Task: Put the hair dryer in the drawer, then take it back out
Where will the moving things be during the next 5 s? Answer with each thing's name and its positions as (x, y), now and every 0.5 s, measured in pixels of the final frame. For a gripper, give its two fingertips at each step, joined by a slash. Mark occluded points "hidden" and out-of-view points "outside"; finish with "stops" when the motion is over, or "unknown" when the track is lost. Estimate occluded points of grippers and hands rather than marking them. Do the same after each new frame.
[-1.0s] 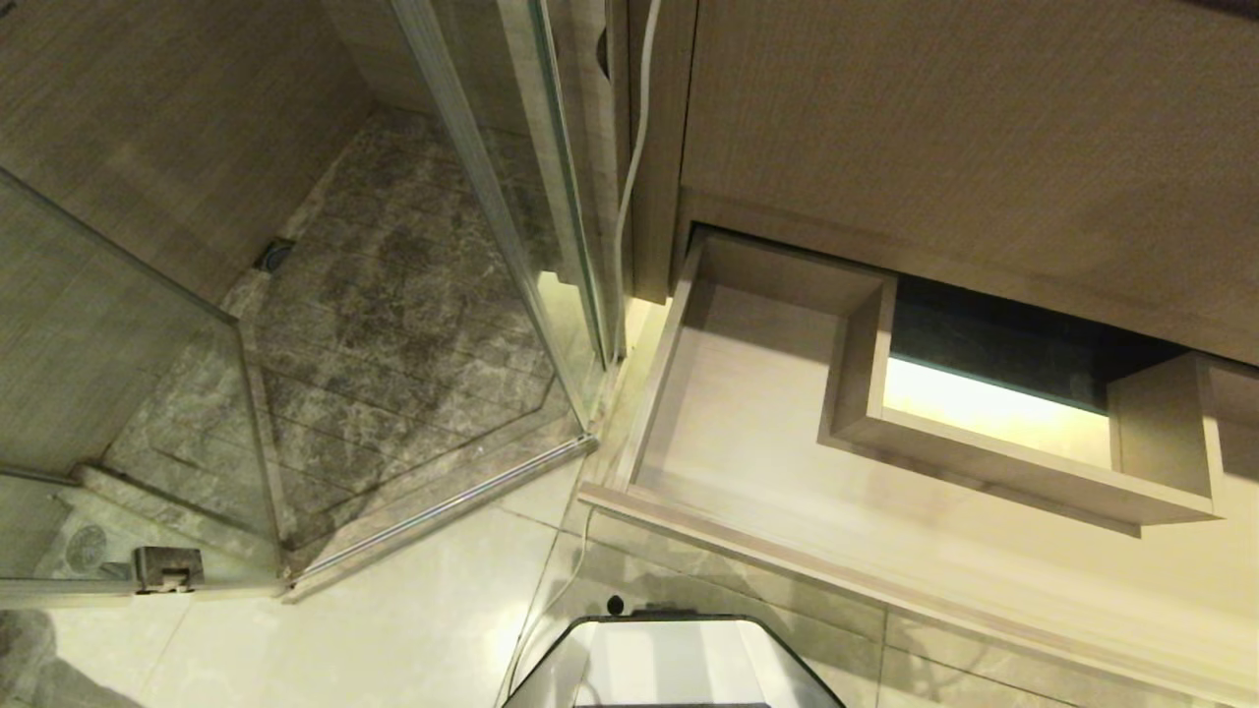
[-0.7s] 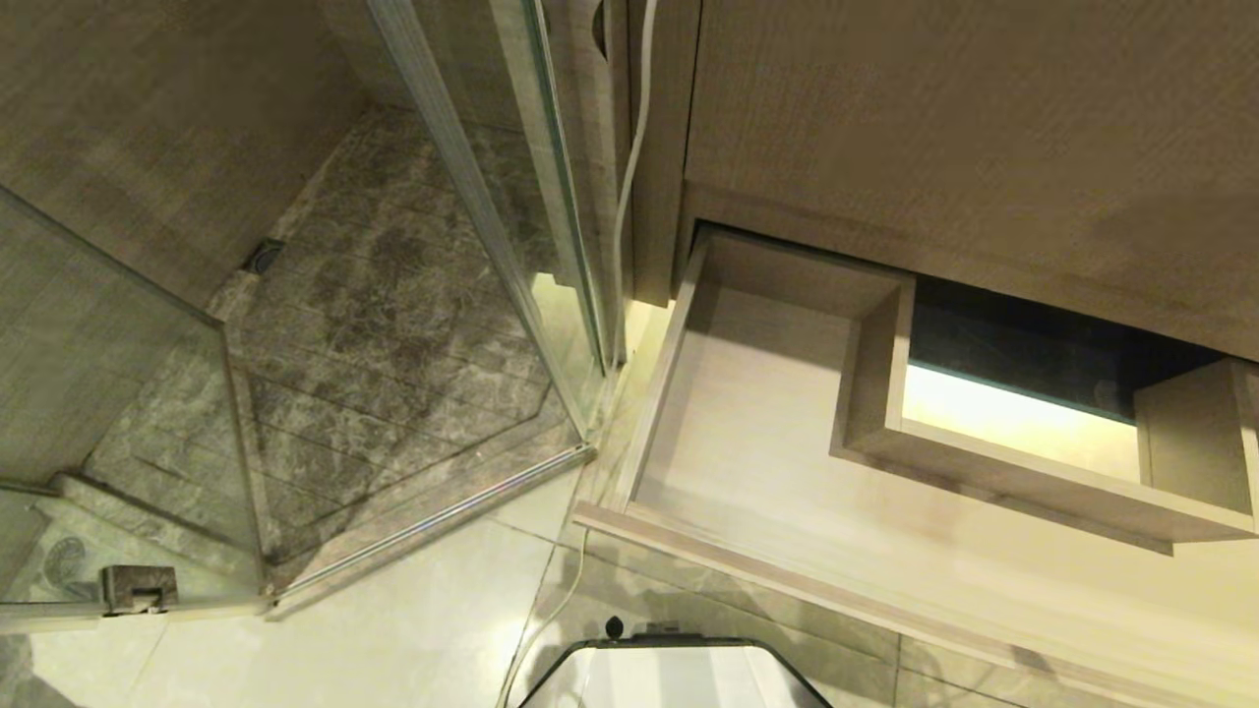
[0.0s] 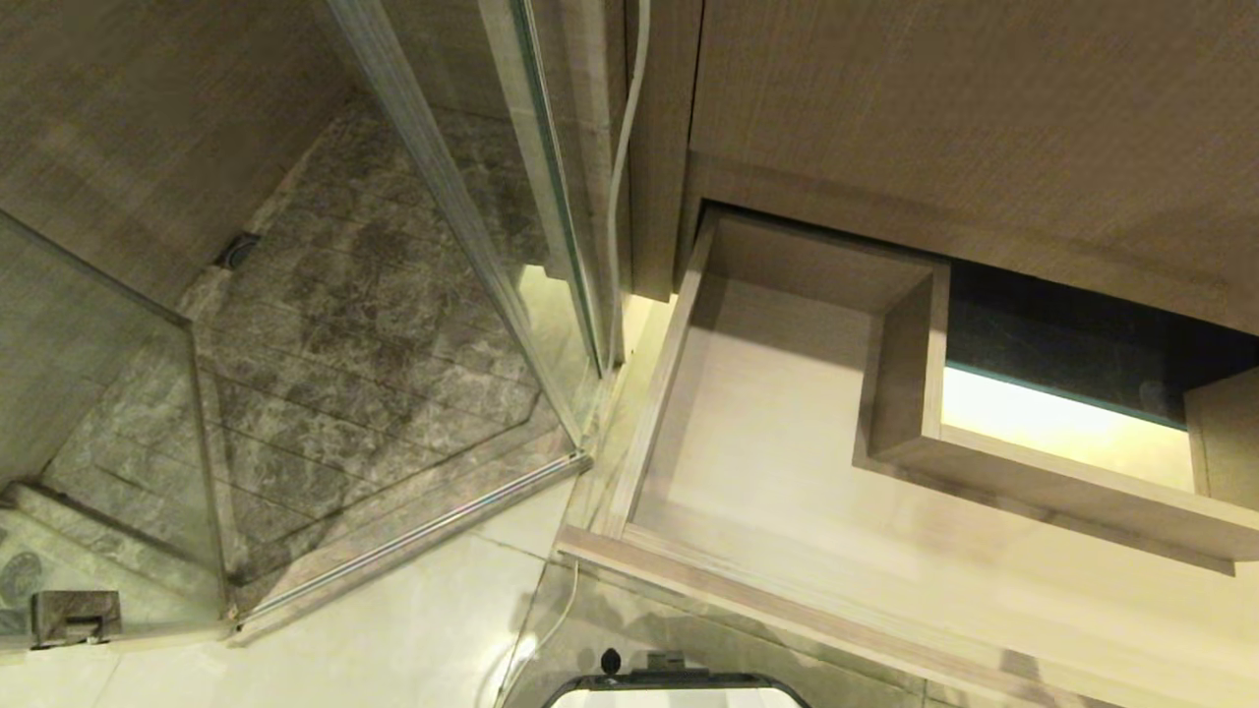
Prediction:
light wooden drawer: (972, 500) (978, 498) (897, 468) (846, 450) (854, 454) (854, 454) (854, 454) (854, 451) (853, 416) (851, 350) (850, 293)
robot's right gripper: outside outside outside outside outside outside outside outside outside outside (1257, 301)/outside

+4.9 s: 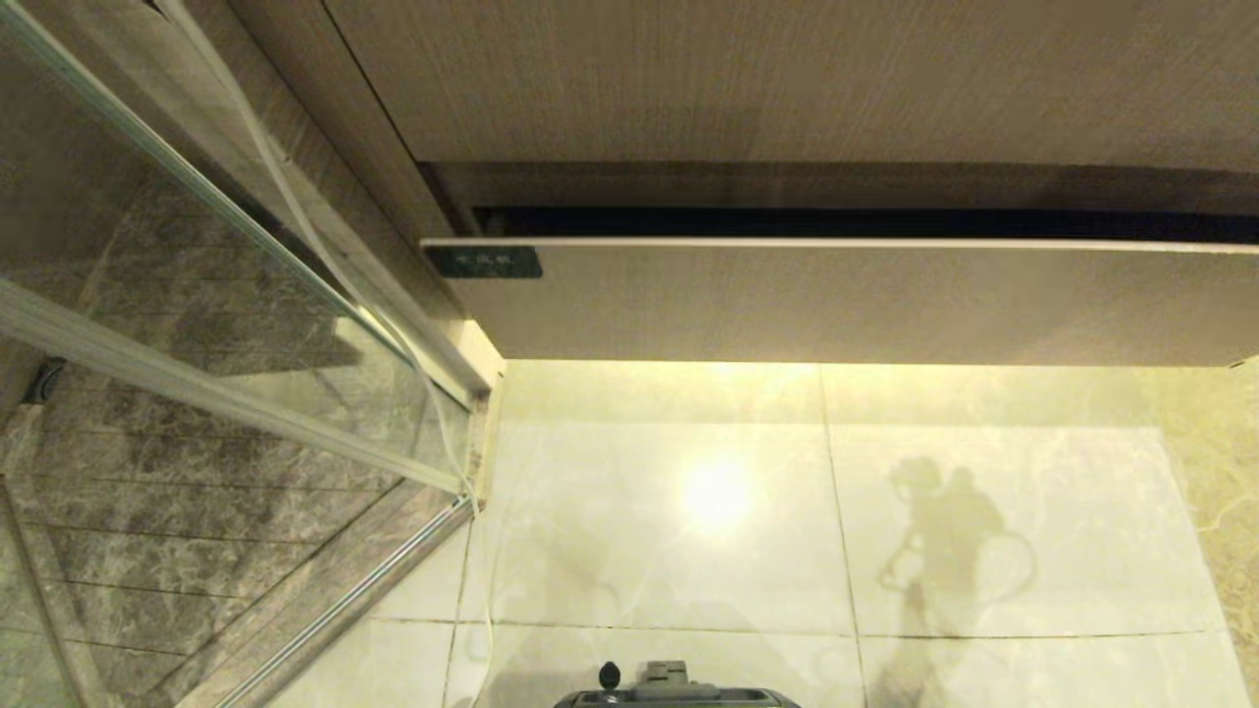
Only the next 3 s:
light wooden drawer: (850, 297) (851, 270) (852, 258) stops
robot's right gripper: outside (1243, 365)/(1246, 364) outside outside outside stops

